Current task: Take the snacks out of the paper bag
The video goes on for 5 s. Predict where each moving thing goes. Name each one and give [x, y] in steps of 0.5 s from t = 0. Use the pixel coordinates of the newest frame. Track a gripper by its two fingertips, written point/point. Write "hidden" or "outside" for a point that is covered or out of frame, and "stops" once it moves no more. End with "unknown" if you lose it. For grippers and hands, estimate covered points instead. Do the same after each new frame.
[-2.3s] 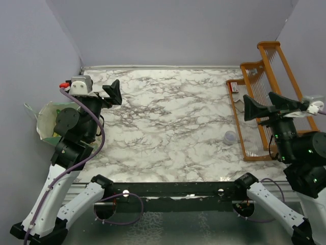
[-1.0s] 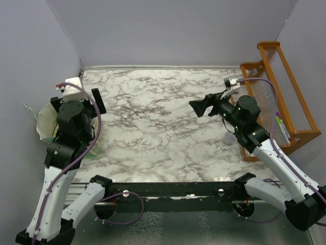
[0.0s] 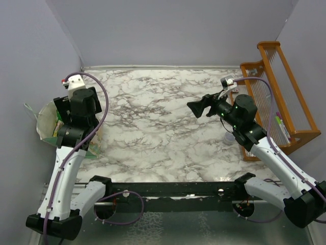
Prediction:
green paper bag: [69, 130] [75, 128] [90, 127] [138, 124] [146, 121] stops
yellow and green snack packet: [59, 125] hidden hidden hidden [136, 115] stops
green snack packet: hidden hidden hidden [146, 113] [153, 109] stops
robot's left gripper: [67, 108]/[88, 102] [90, 103]/[91, 103] [121, 100]/[121, 100] [170, 101]/[170, 101] [173, 87]/[179, 89] [123, 85]/[143, 87] [107, 104]/[119, 101] [110, 103]/[116, 101] [108, 100]/[112, 98] [110, 98]/[115, 96] [112, 100]/[115, 98]

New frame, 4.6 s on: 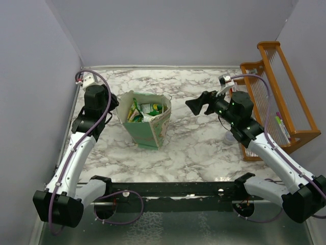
green paper bag: [146, 119] [146, 119] [143, 117] [142, 117] [145, 118] [147, 120] [148, 122] [144, 121] [139, 119] [134, 117] [133, 118]
yellow and green snack packet: [135, 112] [135, 112] [134, 109] [134, 107] [140, 107] [145, 108] [146, 109] [142, 108] [137, 106] [131, 104] [133, 103]
green snack packet: [147, 117] [147, 117] [144, 116] [144, 117] [149, 120] [152, 123] [154, 124] [151, 122] [147, 118] [142, 115] [140, 117]
green snack packet: [151, 110] [151, 110] [152, 109] [151, 110] [154, 113] [155, 117] [156, 120] [152, 118] [146, 114] [141, 110] hidden
robot's left gripper: [110, 98]/[115, 96] [113, 99]/[114, 98] [109, 92]/[109, 92] [112, 86]/[112, 86] [127, 85]/[127, 85] [138, 86]/[138, 86] [142, 88]/[142, 88] [142, 90]/[142, 90] [136, 90]/[136, 90] [110, 84]/[110, 84] [115, 87]/[115, 87]
robot's right gripper: [187, 101]/[202, 97] [187, 101]/[202, 97] [187, 102]/[202, 98] [178, 104]/[189, 96] [165, 110]/[170, 99] [161, 117]/[168, 114] [153, 115]/[160, 117] [149, 109]/[156, 111] [150, 106]/[152, 106] [135, 103]/[135, 103] [129, 102]/[130, 102]

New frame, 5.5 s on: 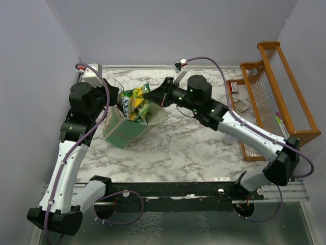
green paper bag: [132, 119] [132, 119] [132, 119] [132, 119] [136, 122] [140, 126] [143, 129] [142, 129] [140, 131] stops
yellow and green snack packet: [135, 103] [169, 77] [192, 67] [192, 79] [193, 85] [195, 90] [197, 93] stops
green snack packet: [137, 118] [137, 118] [137, 118] [137, 118] [141, 121] [146, 124] [151, 127] [152, 128] [152, 132] stops
green snack packet: hidden [134, 110] [134, 110] [134, 110] [139, 114] [146, 118] [151, 121] [152, 123] [151, 127] stops
robot's left gripper: [117, 87]/[117, 87] [117, 87]/[117, 87] [117, 87]/[117, 87] [117, 87]/[117, 87] [124, 89]/[124, 89] [145, 97]/[145, 97] [151, 107]/[151, 107] [150, 111]/[150, 111] stops
robot's right gripper: [145, 95]/[145, 95] [182, 74]/[183, 73] [201, 64]/[202, 64] [197, 72]/[198, 73] [191, 79]/[192, 79] [203, 88]/[207, 90] [195, 95]/[205, 95] [168, 128]/[171, 125] [148, 143]/[150, 139] [155, 136]/[161, 132] [151, 138]/[158, 135]

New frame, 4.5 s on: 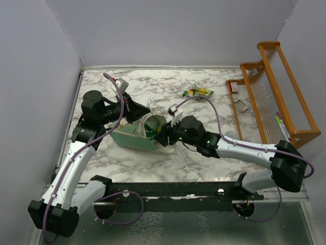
green snack packet: [152, 133] [152, 133] [152, 132] [154, 129] [171, 120] [199, 108] [197, 109] [199, 109] stops
robot's left gripper: [150, 109]/[150, 109] [149, 109]/[149, 109] [149, 109]/[149, 109] [142, 107]/[142, 107] [139, 105]/[139, 105] [138, 106]/[138, 106] [141, 112]/[141, 112] stops
robot's right gripper: [155, 136]/[161, 132] [151, 138]/[158, 135] [151, 136]/[151, 135] [155, 127]/[155, 127] [182, 117]/[182, 117] [203, 109]/[204, 109] [200, 106]/[200, 106] [201, 101]/[210, 104] [184, 118]/[194, 111] [162, 144]/[166, 129] [153, 133]/[157, 124]

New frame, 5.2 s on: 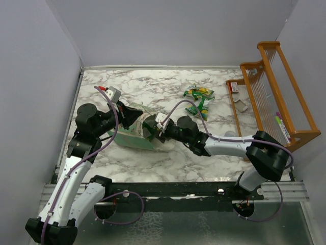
green snack packet: [149, 128] hidden hidden [148, 126] [153, 127] [164, 122] [191, 112] [204, 123] stops
red snack packet: hidden hidden hidden hidden [141, 116] [142, 116] [142, 117] [143, 119] hidden [146, 124] hidden
robot's left gripper: [142, 110]/[142, 110] [142, 110]/[142, 110] [141, 111]/[141, 111] [137, 109]/[137, 109] [135, 107]/[135, 107] [134, 106]/[134, 106] [132, 107]/[132, 107] [139, 117]/[139, 117] [142, 122]/[142, 122] [138, 121]/[138, 121] [137, 122]/[137, 122]
robot's right gripper: [151, 132]/[156, 122] [145, 127]/[154, 115] [144, 120]/[146, 117] [145, 119]/[145, 119] [153, 126]/[153, 125] [168, 121]/[169, 120] [198, 109]/[198, 109] [209, 121]/[210, 121] [197, 118]/[210, 117] [165, 144]/[170, 128] [150, 149]/[149, 134]

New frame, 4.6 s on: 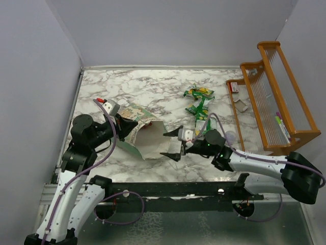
green paper bag: [142, 132] [142, 132] [142, 132] [141, 133] [139, 132] [138, 131] [136, 129] [135, 127] stops
purple snack packet: hidden hidden hidden hidden hidden hidden [130, 132] [130, 126] [134, 124] [151, 117] [173, 106]
red snack packet: [146, 125] hidden hidden hidden hidden hidden [135, 128] [133, 121] [131, 118] stops
blue snack packet: hidden hidden hidden hidden hidden [136, 141] [143, 141] hidden [122, 131] stops
robot's left gripper: [138, 122]/[138, 122] [137, 122]/[137, 122] [137, 122]/[137, 122] [137, 122]/[137, 122] [137, 121]/[137, 121] [131, 116]/[131, 116] [129, 110]/[129, 110] [120, 104]/[120, 104] [116, 104]/[116, 104] [113, 103]/[113, 103] [111, 105]/[111, 105]
robot's right gripper: [161, 150]/[164, 133] [148, 148]/[147, 133] [138, 137]/[138, 125] [135, 129]/[135, 118] [132, 126]/[132, 124] [136, 129]/[136, 128] [136, 125]/[136, 124] [139, 118]/[139, 117] [146, 117]/[146, 116] [168, 107]/[169, 106] [185, 101]/[186, 100]

